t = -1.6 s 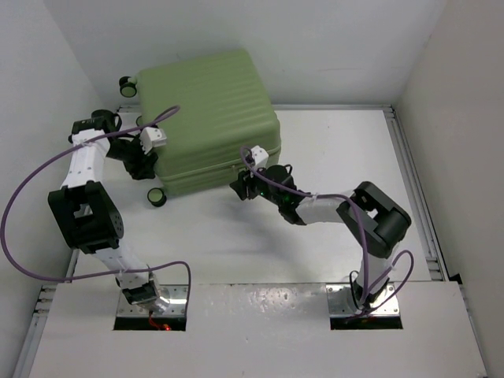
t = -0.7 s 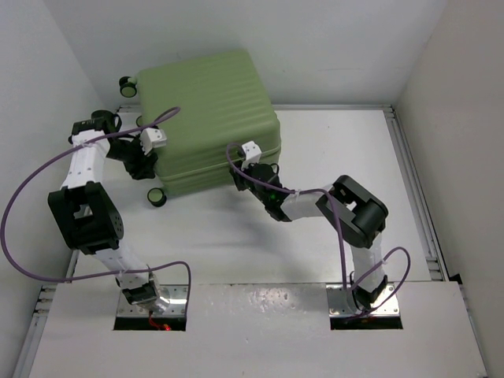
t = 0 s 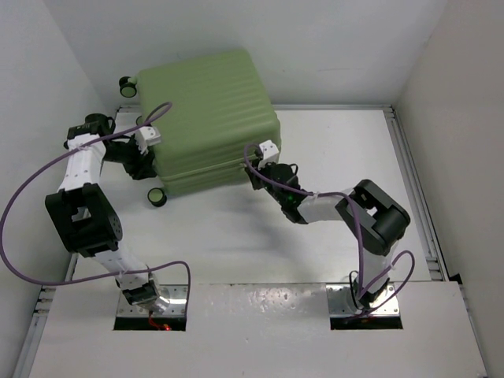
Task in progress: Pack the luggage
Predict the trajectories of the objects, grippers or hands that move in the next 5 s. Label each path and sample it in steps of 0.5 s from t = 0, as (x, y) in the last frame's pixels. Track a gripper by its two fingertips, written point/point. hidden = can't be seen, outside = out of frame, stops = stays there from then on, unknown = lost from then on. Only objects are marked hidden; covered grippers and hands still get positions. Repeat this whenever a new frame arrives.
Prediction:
robot's left gripper: (149, 163)/(155, 174) (149, 163)/(155, 174) (149, 163)/(153, 174) (149, 163)/(153, 173) (149, 163)/(153, 173) (147, 160)/(153, 170) (124, 141)/(144, 151) (97, 93)/(116, 88) (132, 113)/(140, 109) (140, 104)/(153, 102) (154, 100)/(173, 105)
robot's right gripper: (249, 166)/(249, 166) (268, 160)/(268, 160) (290, 150)/(290, 150) (282, 123)/(282, 123) (271, 96)/(271, 96) (286, 114)/(298, 112) (296, 98)/(306, 97) (293, 99)/(299, 101) (272, 120)/(276, 121) (268, 148)/(272, 148) (252, 200)/(254, 199)

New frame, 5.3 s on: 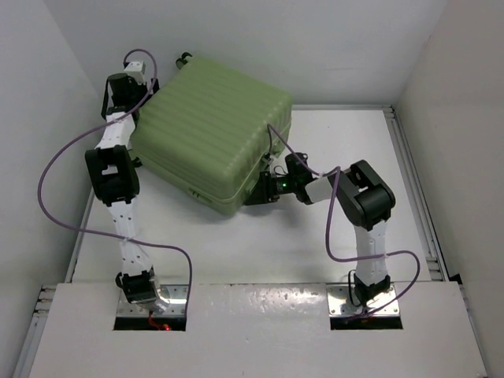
green hard-shell suitcase: (210, 134) (194, 136) (192, 136) (192, 136) (192, 136) (192, 136) (192, 136) (192, 136) (192, 136) (188, 135) (181, 137)
robot's left gripper: (141, 95)/(164, 96) (116, 24)/(149, 32) (187, 131)/(201, 151) (224, 182)/(238, 201) (214, 168)/(236, 181) (215, 167)/(236, 179) (222, 170)/(240, 187) (228, 185)/(244, 203) (234, 187)/(238, 190) (227, 194)/(228, 195) (212, 203)/(212, 204)
robot's right gripper: (245, 202)/(248, 202) (191, 224)/(190, 215) (262, 163)/(268, 155) (261, 183)/(271, 176) (256, 168)/(267, 162) (253, 161)/(261, 157) (258, 159)/(258, 159) (259, 160)/(259, 160) (261, 159)/(261, 159) (273, 152)/(273, 152) (270, 156)/(270, 156)

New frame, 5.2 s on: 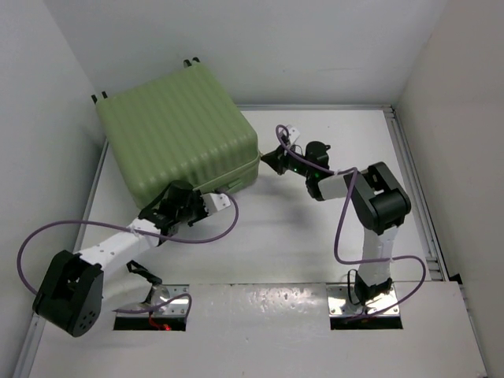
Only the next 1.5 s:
green hard-shell suitcase: (178, 138) (173, 137) (168, 136) (165, 135)
robot's left gripper: (201, 205)/(202, 207) (194, 205)/(194, 208) (190, 194)/(194, 209) (213, 120)/(233, 146)
robot's right gripper: (265, 155)/(265, 155) (252, 144)/(252, 144) (245, 135)/(245, 134) (301, 118)/(316, 112)

